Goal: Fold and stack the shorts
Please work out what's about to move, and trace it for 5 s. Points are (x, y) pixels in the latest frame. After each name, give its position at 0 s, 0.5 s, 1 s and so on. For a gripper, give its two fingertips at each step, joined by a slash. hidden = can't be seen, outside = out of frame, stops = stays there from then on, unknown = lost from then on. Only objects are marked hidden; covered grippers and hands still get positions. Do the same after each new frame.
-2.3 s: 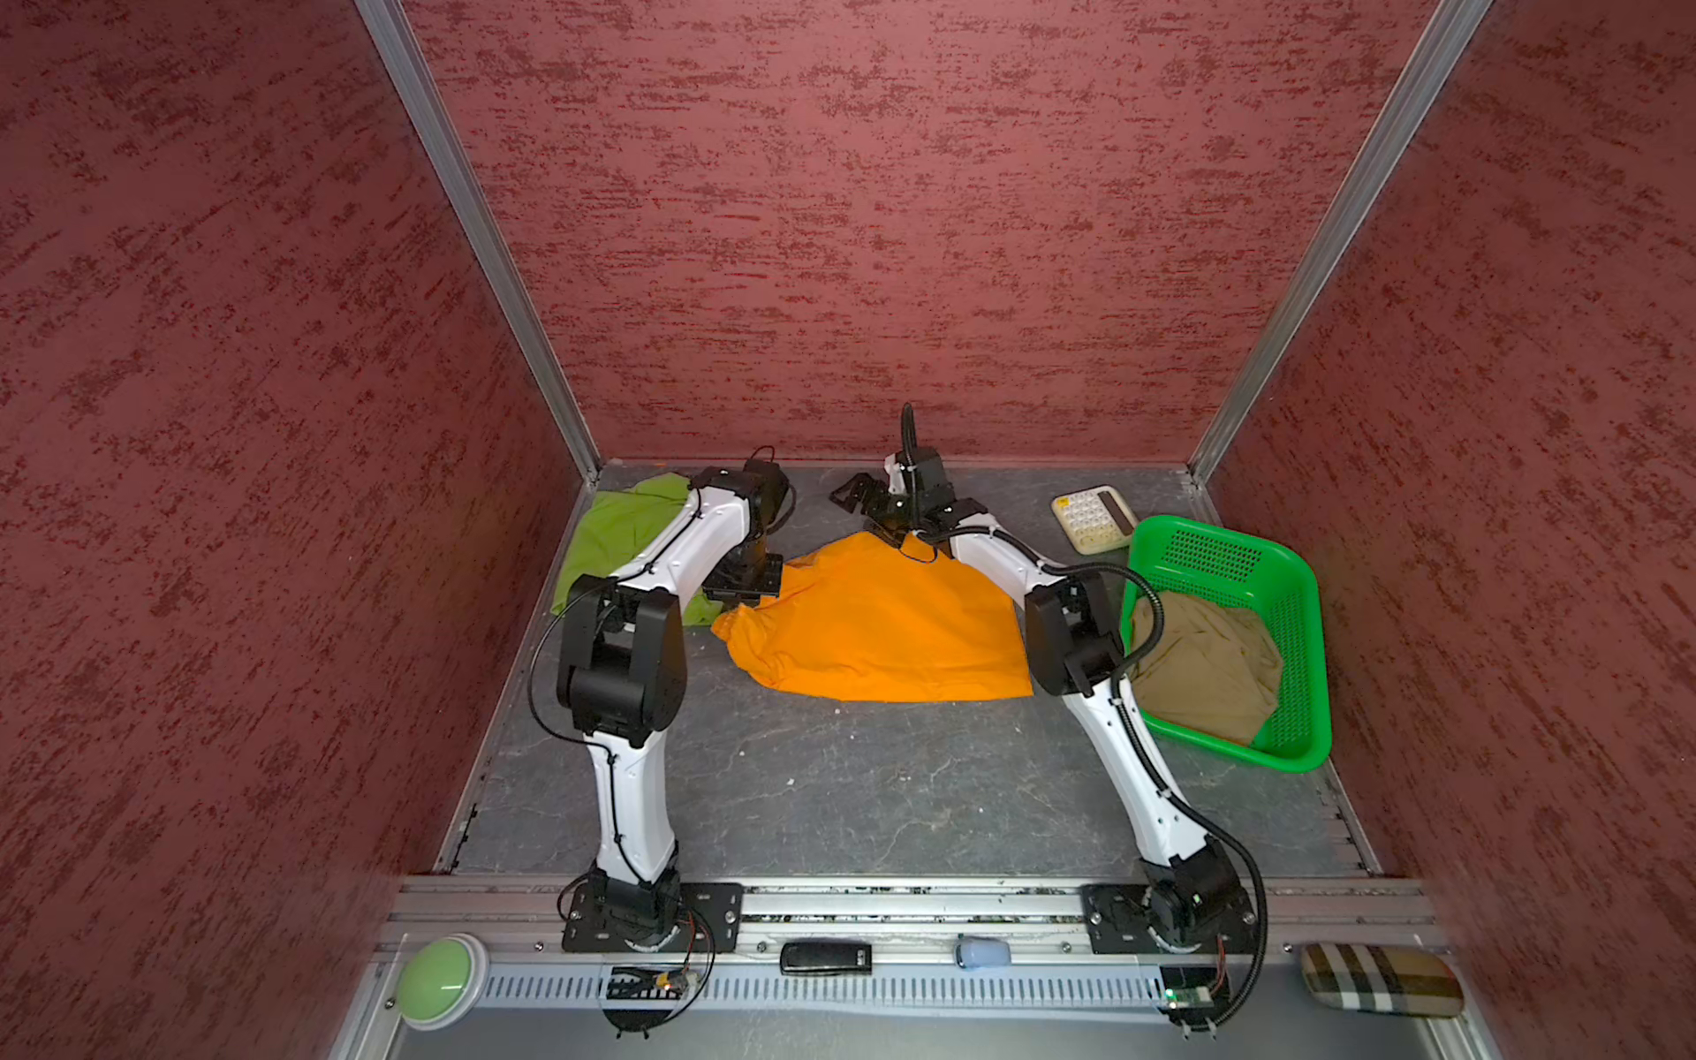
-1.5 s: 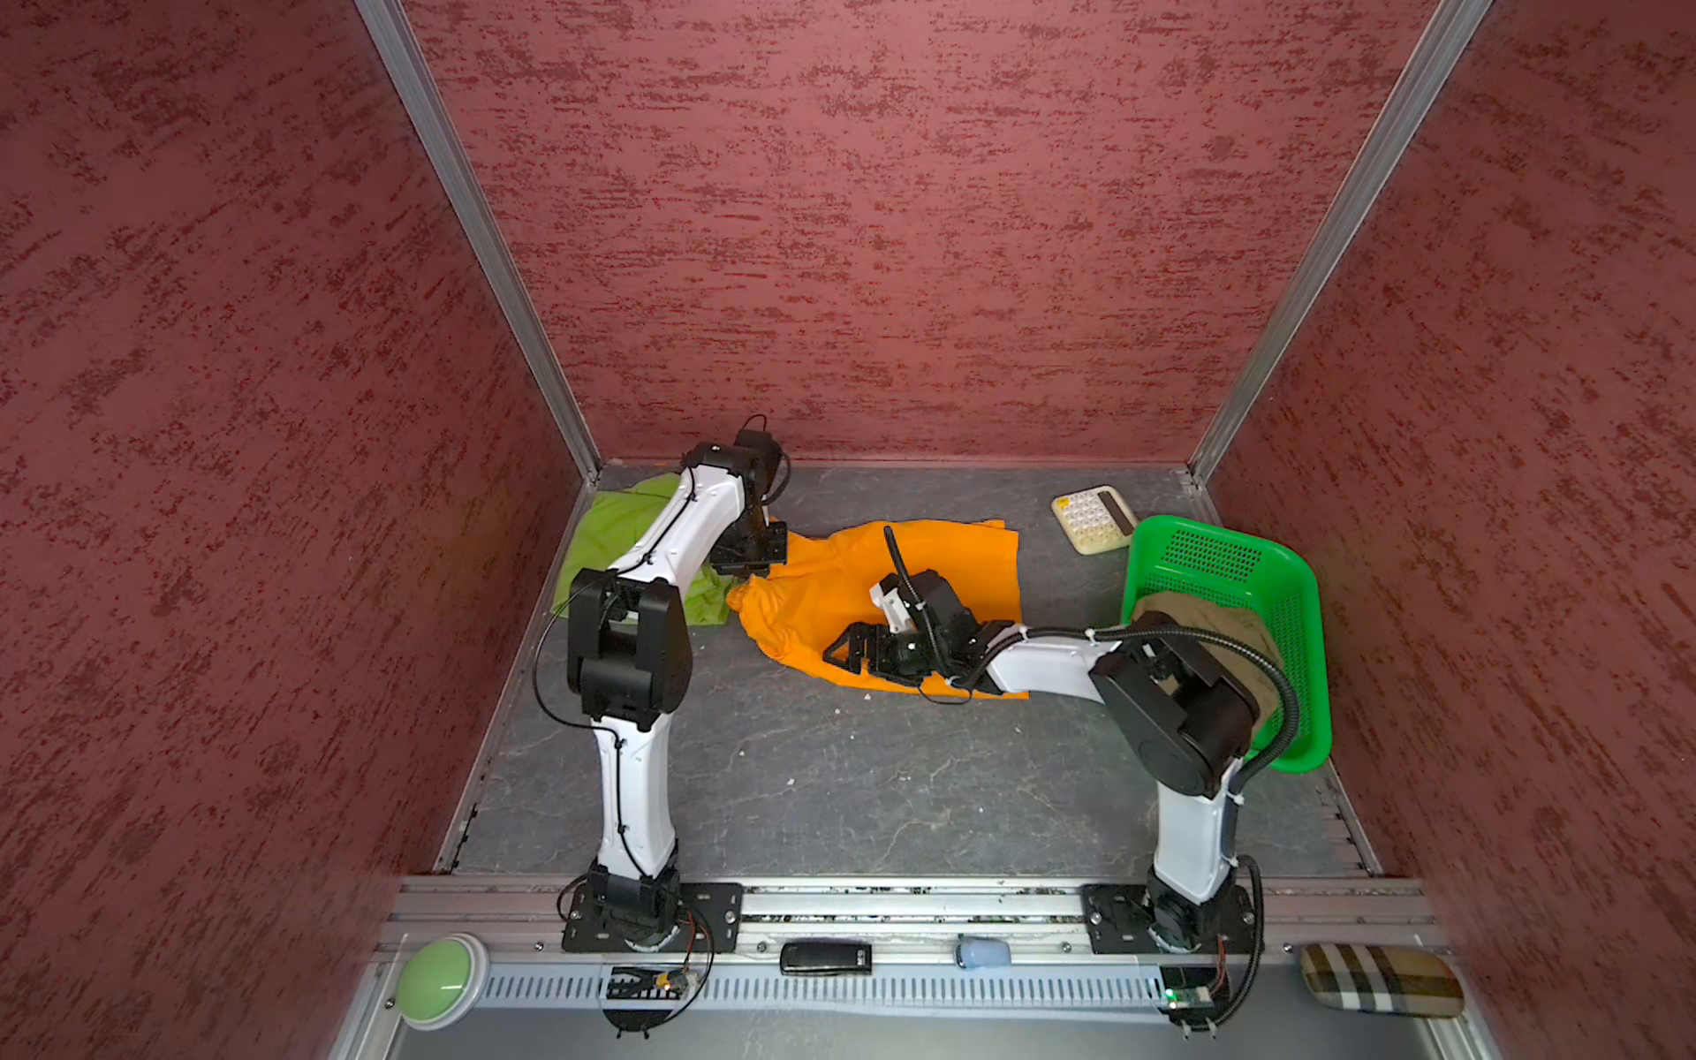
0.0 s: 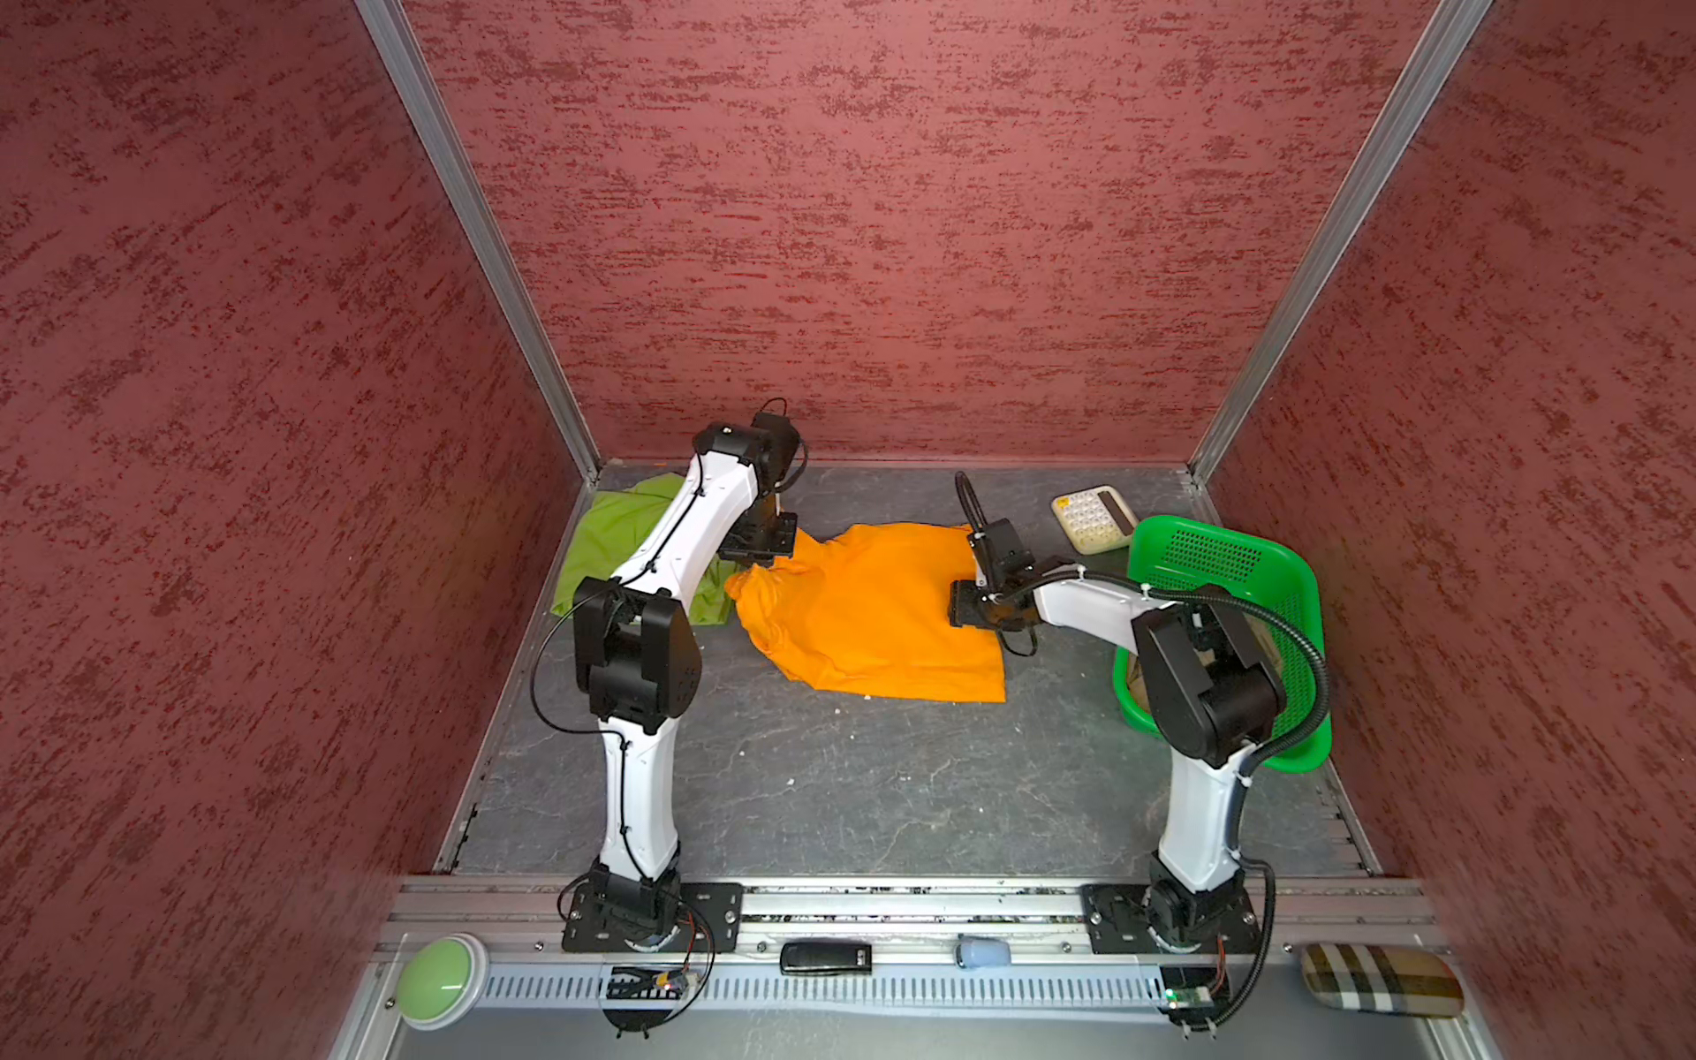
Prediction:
orange shorts: (880, 612) (889, 612) (904, 609) (918, 604) (917, 609) (920, 609) (930, 609) (936, 607) (941, 604) stops
robot's left gripper: (758, 567)/(763, 568) (802, 568)/(806, 567) (855, 577)/(858, 574) (885, 590)/(887, 587) (867, 522)/(901, 480) (852, 598)/(867, 547) (857, 640)/(863, 585) (863, 640)/(868, 586) (871, 628)/(881, 575) (882, 647)/(893, 594) (864, 531)/(914, 508)
robot's right gripper: (949, 613)/(986, 616) (940, 609)/(970, 612) (931, 606)/(959, 609) (925, 604)/(952, 607) (932, 597)/(987, 603) (889, 557)/(949, 555) (890, 607)/(947, 600) (1000, 590)/(1061, 593) (916, 544)/(970, 559) (935, 602)/(985, 620) (956, 571)/(1010, 584)

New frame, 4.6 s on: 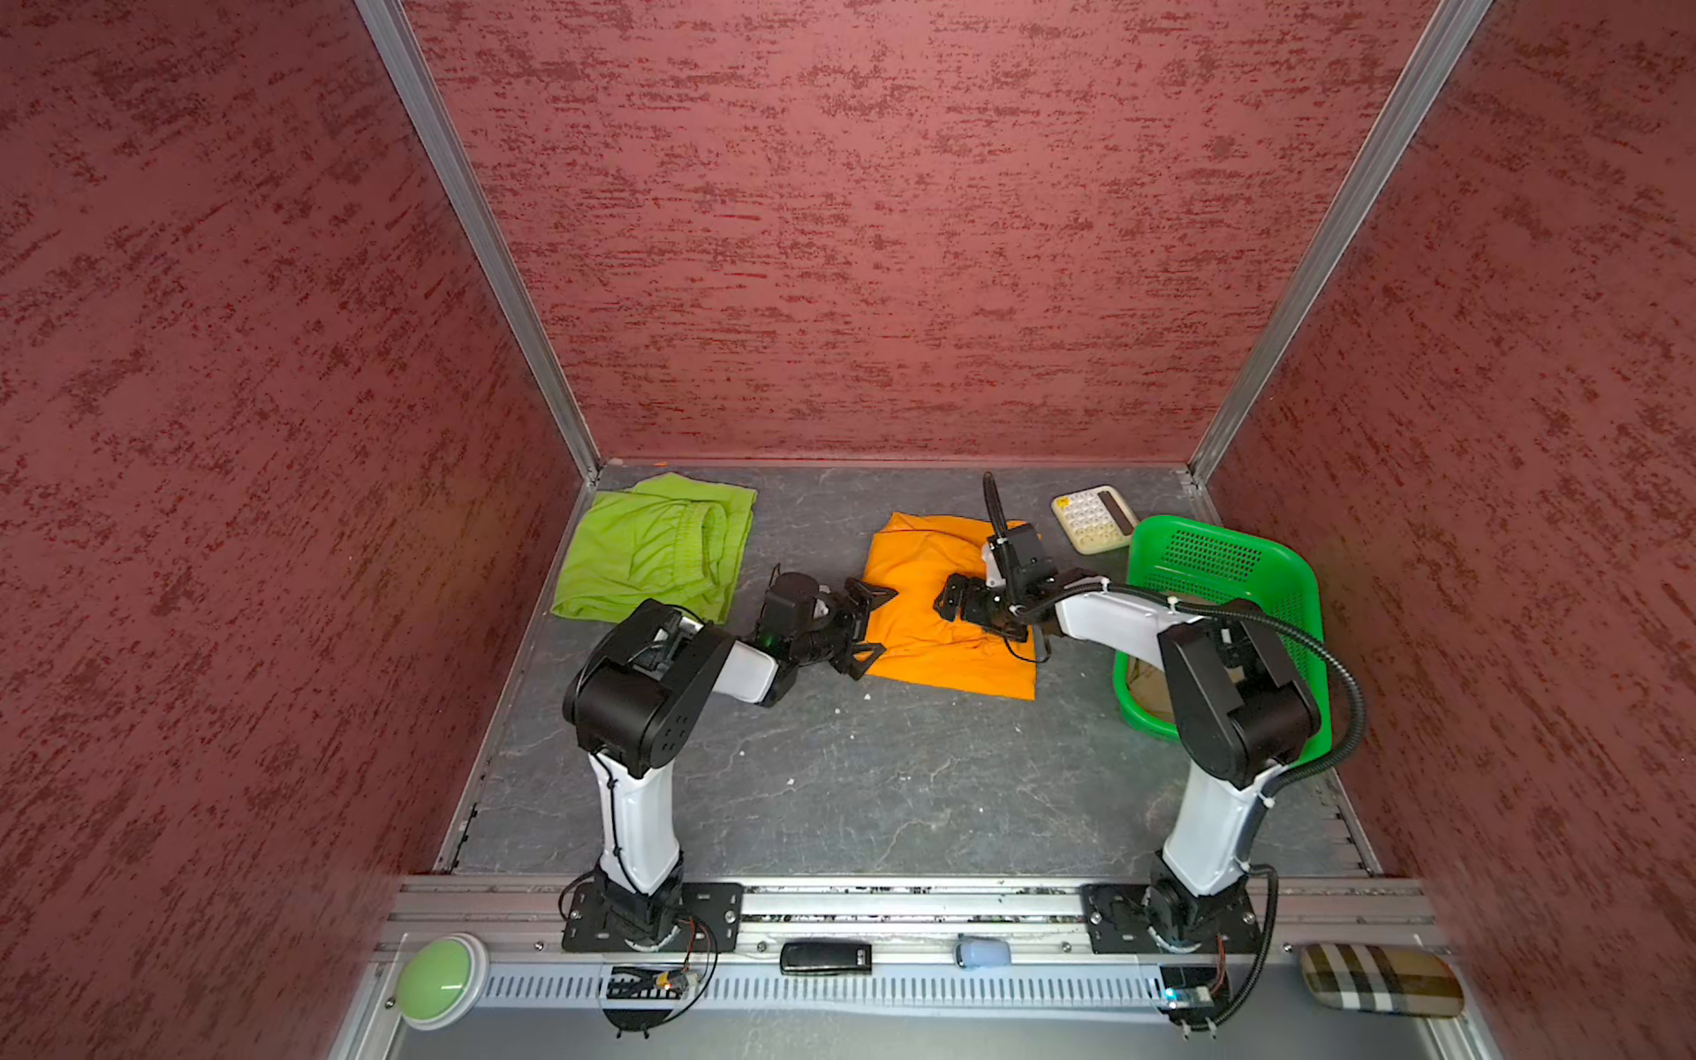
orange shorts: (949, 609) (950, 609) (954, 607) (958, 605) (912, 588) (821, 564) (739, 553) (708, 528) (688, 527) (673, 541) (662, 543)
robot's left gripper: (883, 646)/(895, 594) (847, 510)/(903, 494) (851, 597)/(899, 586) (881, 596)/(910, 585) (855, 574)/(858, 573) (763, 522)/(766, 523) (699, 486)/(702, 487) (677, 464)/(680, 465) (638, 475)/(642, 475) (586, 515)/(606, 517) (645, 411)/(717, 421)
robot's right gripper: (939, 604)/(989, 621) (965, 560)/(1019, 574) (988, 575)/(1042, 590) (997, 583)/(1051, 600) (997, 573)/(1051, 590) (909, 579)/(961, 589) (886, 572)/(936, 580) (881, 570)/(931, 579) (879, 575)/(929, 584) (881, 584)/(931, 593) (1008, 503)/(1068, 520)

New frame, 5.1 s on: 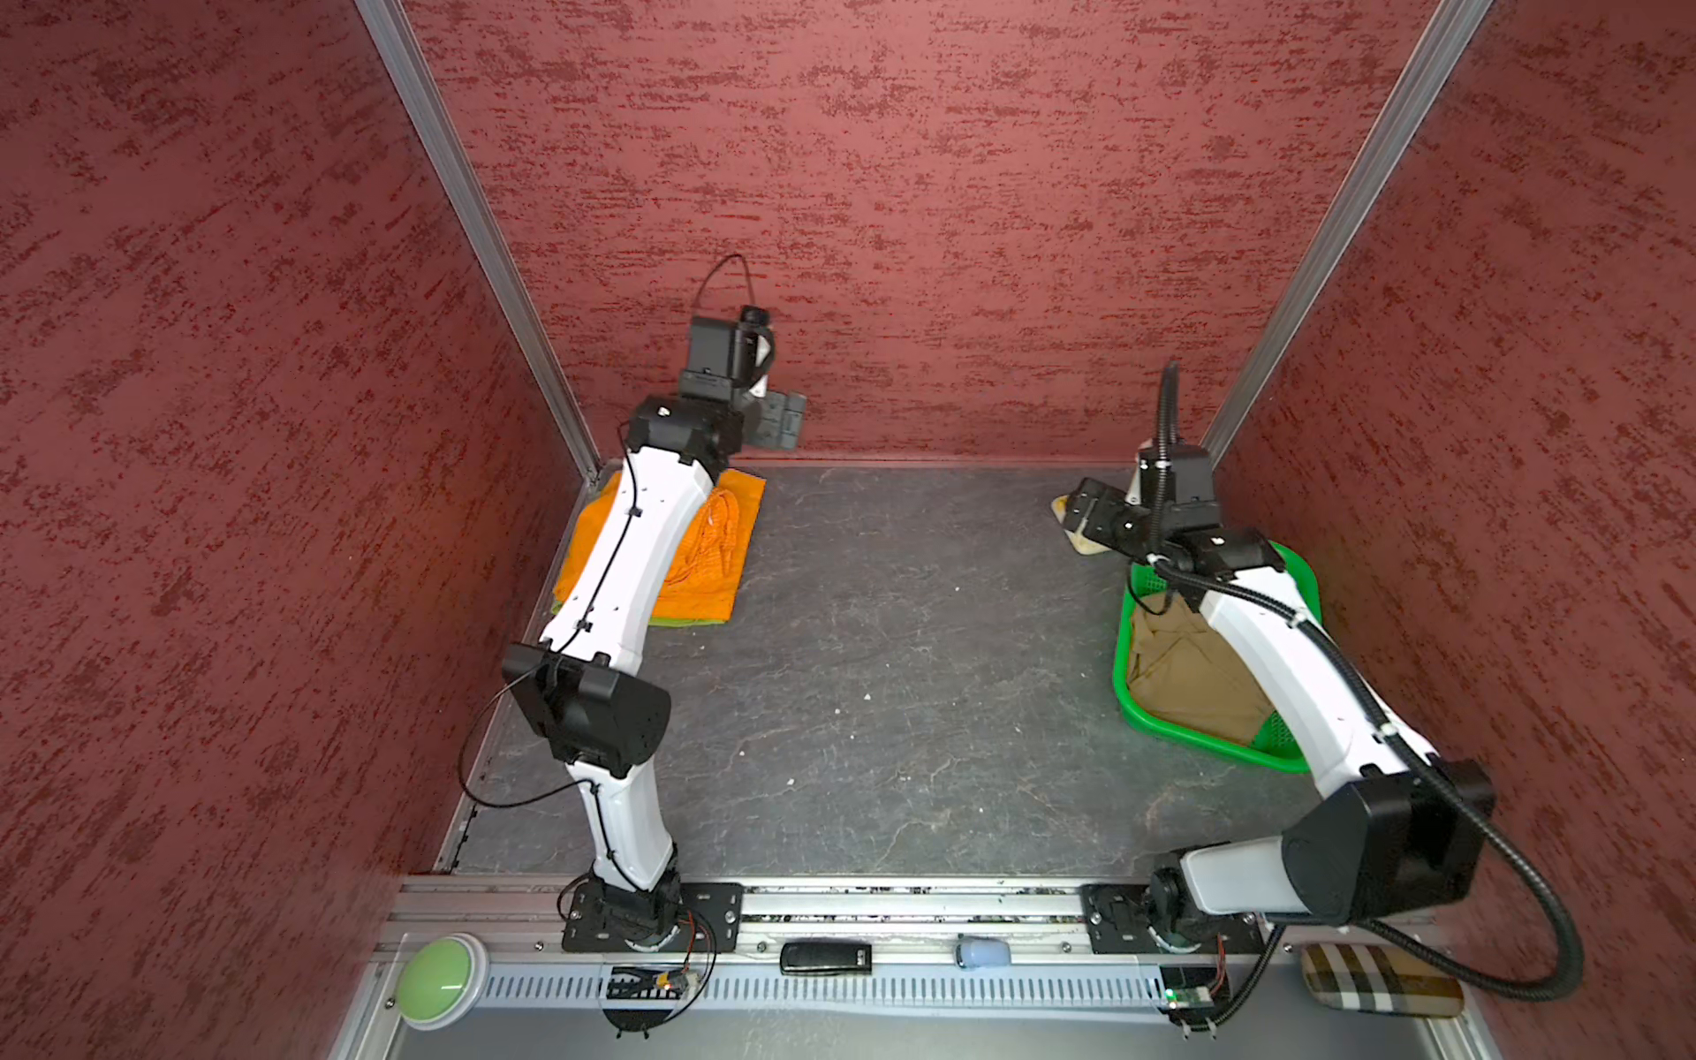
tan shorts: (1206, 665) (1206, 665) (1206, 665) (1196, 650) (1133, 579) (1021, 564) (990, 633) (988, 627) (981, 611) (939, 543) (889, 578)
green plastic basket: (1222, 641) (1222, 641) (1222, 641) (1222, 641) (1207, 639) (1148, 629) stops
robot's left gripper: (715, 395)/(786, 411) (981, 494)/(1031, 545) (1025, 535)/(1063, 596) (988, 506)/(1041, 555) (823, 435)/(892, 438) (780, 470)/(842, 456) (806, 514)/(860, 495) (870, 533)/(924, 519) (883, 537)/(938, 526) (795, 520)/(848, 496) (824, 545)/(875, 523)
robot's right gripper: (1065, 503)/(1127, 528) (1181, 625)/(1239, 674) (1196, 664)/(1207, 676) (1216, 577)/(1217, 578) (1013, 354)/(1013, 354) (1036, 357)/(1037, 357) (987, 554)/(1021, 561) (1060, 602)/(1114, 632) (1078, 532)/(1079, 533) (912, 455)/(941, 463) (970, 581)/(1030, 588)

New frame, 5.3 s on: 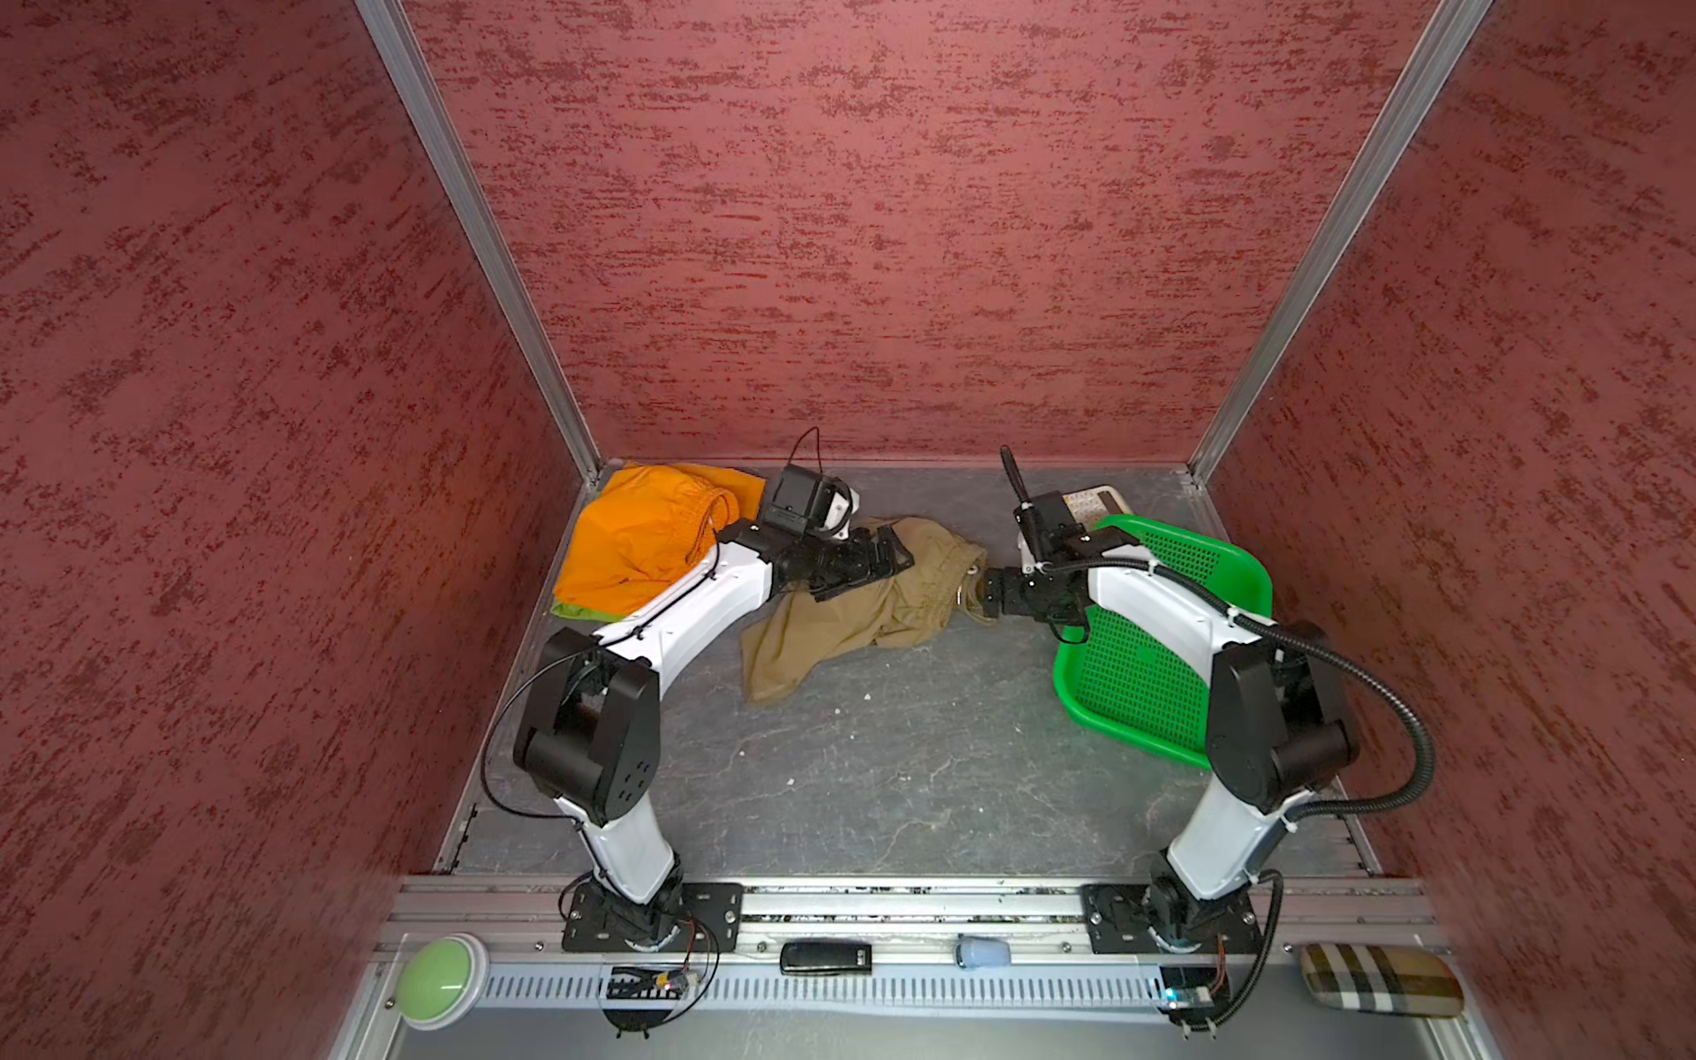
tan shorts: (859, 599) (854, 599) (843, 592) (863, 571) (888, 537) (861, 577) (850, 580) (847, 569) stops
robot's left gripper: (861, 581)/(913, 563) (858, 596)/(909, 576) (826, 604)/(876, 580) (843, 592)/(888, 564) (862, 582)/(907, 557) (819, 582)/(864, 555) (863, 630)/(901, 587) (896, 670)/(906, 613) (884, 634)/(887, 599) (876, 603)/(876, 600) (884, 582)/(887, 566)
robot's right gripper: (989, 606)/(1049, 612) (945, 581)/(998, 594) (921, 594)/(925, 596) (904, 497)/(905, 497) (899, 444)/(899, 444) (812, 509)/(828, 513) (905, 488)/(955, 504) (957, 554)/(1003, 577) (954, 551)/(997, 574) (952, 552)/(995, 575) (952, 572)/(994, 596)

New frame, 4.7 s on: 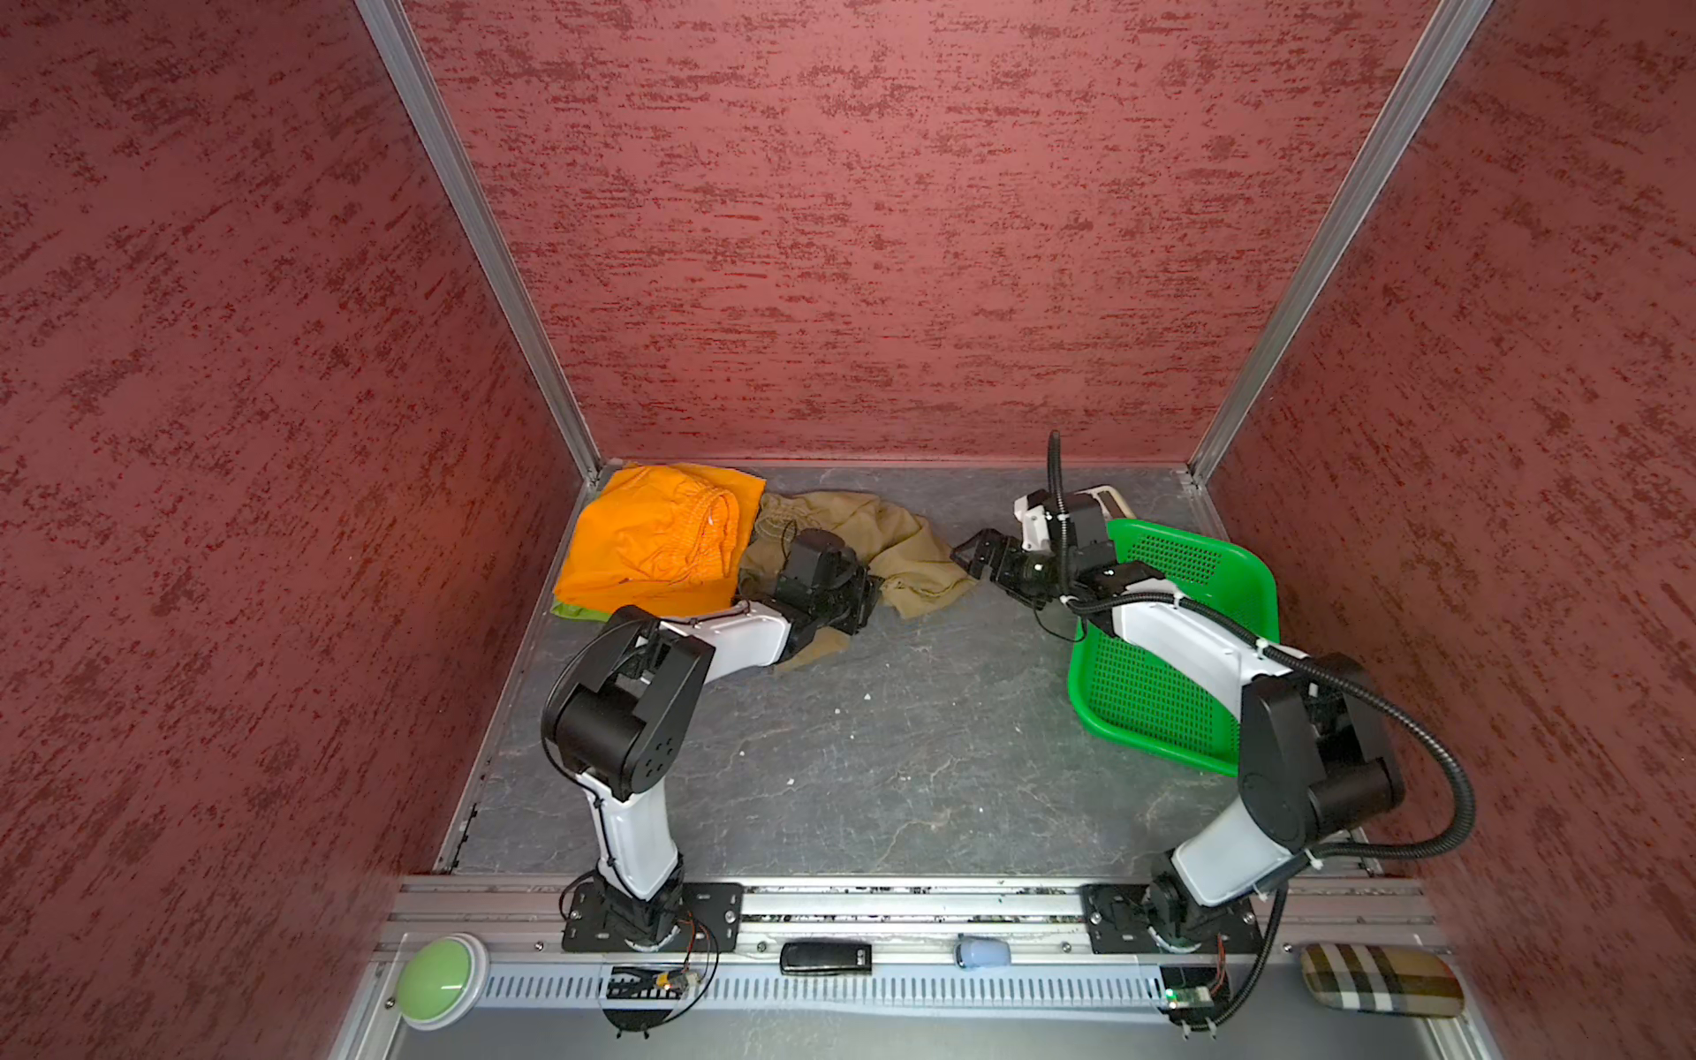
tan shorts: (843, 562) (843, 562) (843, 562) (843, 562) (843, 562) (851, 570) (837, 556) (814, 551) (808, 546) (865, 471) (921, 396)
robot's left gripper: (881, 587)/(883, 580) (884, 583)/(887, 567) (876, 602)/(881, 581) (869, 606)/(872, 591) (869, 603)/(873, 582) (873, 572)/(873, 569) (863, 458)/(864, 455) (779, 429)/(780, 426) (766, 420)/(767, 417) (749, 404)/(749, 401) (763, 247)/(764, 244)
robot's right gripper: (952, 554)/(994, 578) (951, 572)/(994, 596) (951, 577)/(993, 602) (946, 579)/(988, 603) (942, 580)/(984, 603) (937, 582)/(980, 604) (892, 626)/(936, 642) (869, 624)/(915, 641) (839, 626)/(873, 644) (915, 596)/(916, 597) (1142, 362)/(1143, 362)

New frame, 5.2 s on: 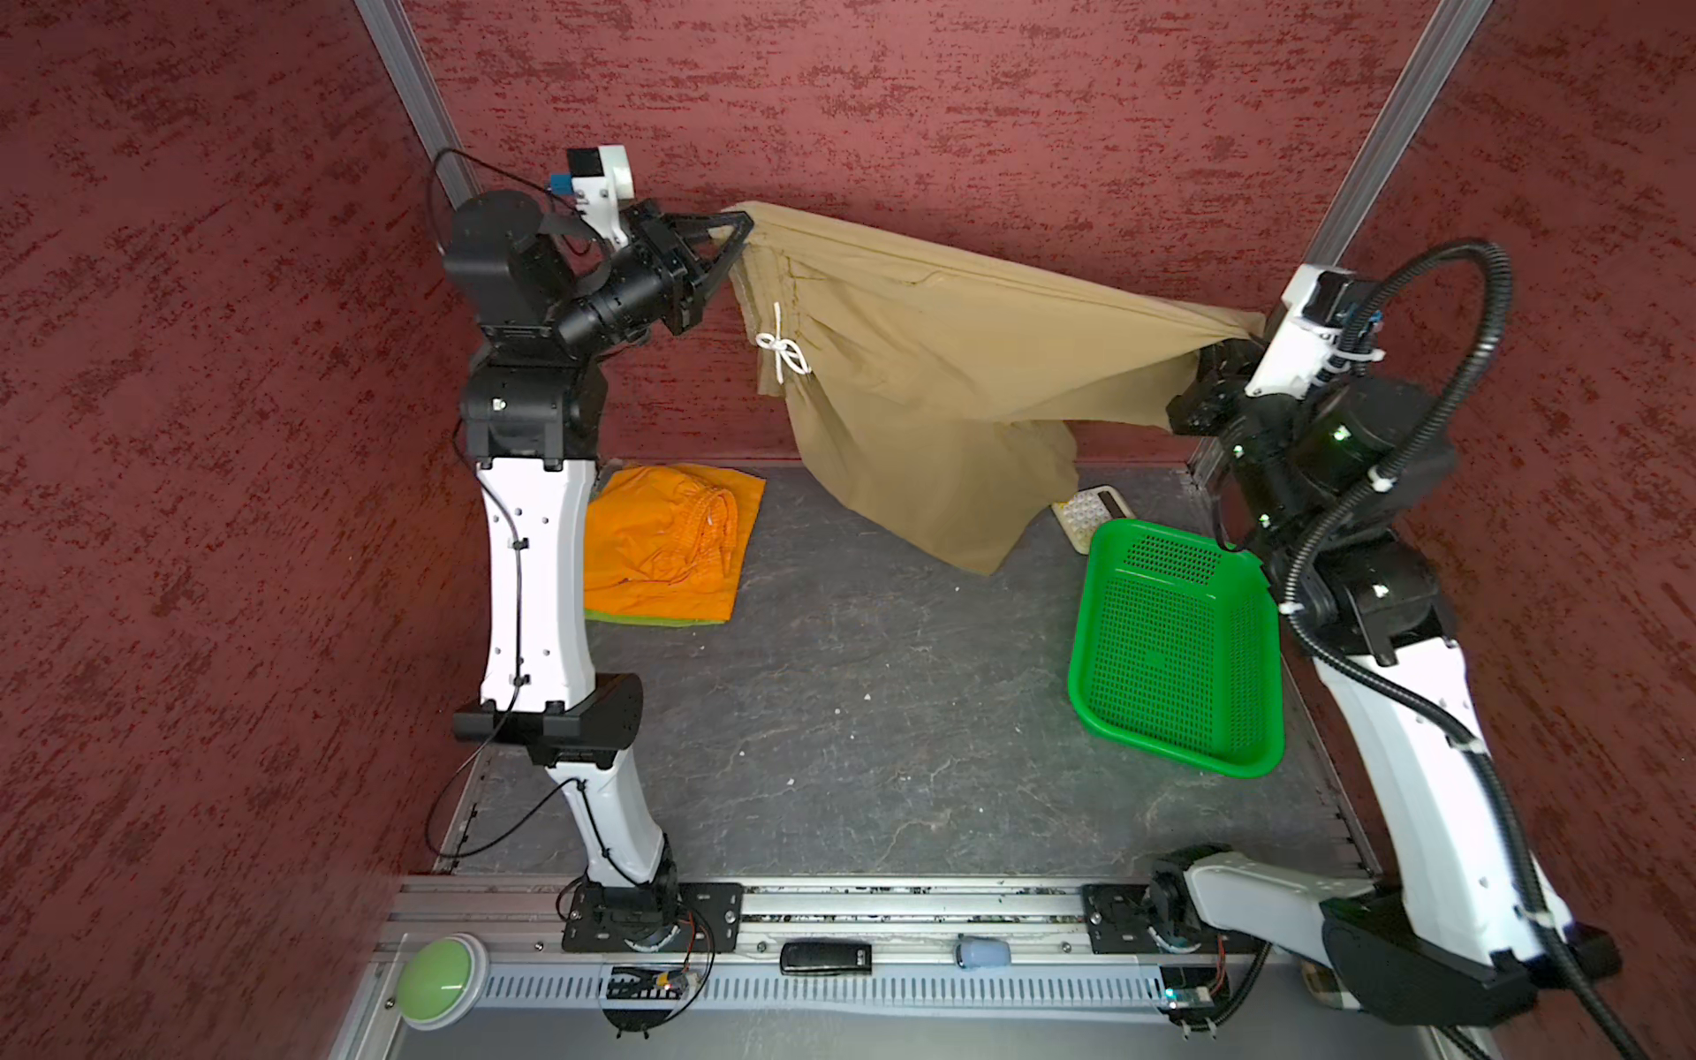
tan shorts: (943, 366) (910, 497) (877, 628) (898, 578) (909, 633) (912, 633) (925, 623) stops
green plastic basket: (1177, 644) (1177, 644) (1177, 644) (1177, 644) (1177, 644) (1182, 644) (1198, 646) (1205, 647) (1210, 647) stops
robot's left gripper: (740, 223)/(740, 219) (672, 238)/(672, 234) (737, 492)/(738, 489) (746, 460)/(747, 457) (739, 572)/(740, 567) (748, 621)/(749, 617) (760, 636)/(762, 632) (749, 643)/(760, 622) (706, 617)/(738, 565) (812, 621)/(842, 572) (793, 660)/(819, 610)
robot's right gripper: (1215, 323)/(1217, 323) (1207, 256)/(1209, 255) (1020, 461)/(1021, 460) (1039, 434)/(1040, 434) (1005, 660)/(1007, 660) (1012, 689)/(1013, 689) (1029, 632)/(1030, 632) (1030, 696)/(1051, 696) (1009, 662)/(1073, 667) (999, 672)/(1047, 706) (985, 646)/(1022, 686)

